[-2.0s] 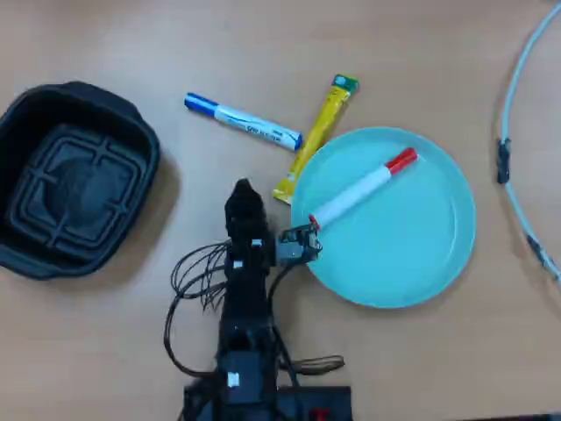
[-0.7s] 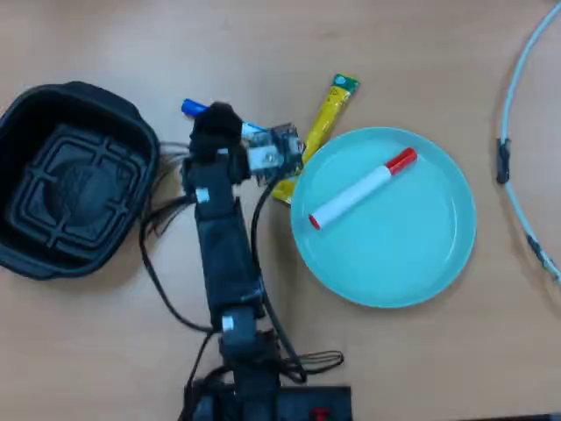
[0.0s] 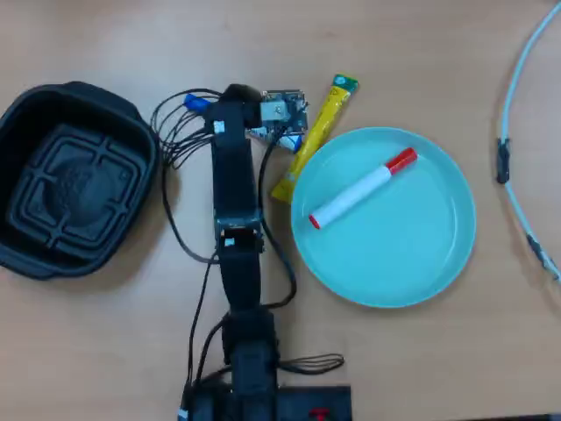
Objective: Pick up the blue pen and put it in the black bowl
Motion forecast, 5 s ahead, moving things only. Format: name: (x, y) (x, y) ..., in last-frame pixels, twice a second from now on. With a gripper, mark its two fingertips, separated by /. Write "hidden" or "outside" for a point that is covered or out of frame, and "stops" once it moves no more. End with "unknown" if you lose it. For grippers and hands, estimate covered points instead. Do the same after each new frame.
blue-capped marker pen: (243, 123) (240, 130) (242, 125) (241, 128) (242, 126) (240, 129) (235, 138) (222, 156) (205, 148) (193, 141) (133, 152)
black plastic bowl: (71, 181) (71, 181) (71, 181) (71, 181) (71, 181) (71, 181) (71, 181) (71, 181) (65, 190) stops
gripper: (250, 94)/(232, 123) (251, 112)/(234, 139) (247, 115)/(231, 141) (246, 108)/(233, 134) (247, 108)/(233, 134) (243, 131)/(233, 147) (238, 151)/(232, 161) (227, 152)/(222, 162) (206, 150)/(204, 153) (210, 142)/(208, 145) (140, 143)/(139, 147)

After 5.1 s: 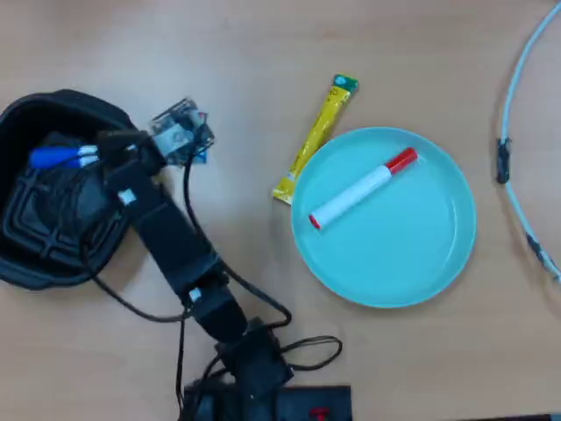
blue-capped marker pen: (118, 154) (45, 180) (41, 183) (55, 182) (63, 177) (71, 173) stops
gripper: (120, 141)/(120, 145) (23, 163)/(25, 167) (3, 172)/(5, 176) (14, 169)/(19, 178) (23, 155)/(31, 177) (45, 159)/(55, 189) (57, 142)/(74, 176) (104, 119)/(122, 153) (135, 141)/(150, 173) (198, 190)/(205, 219) (239, 237)/(239, 264)

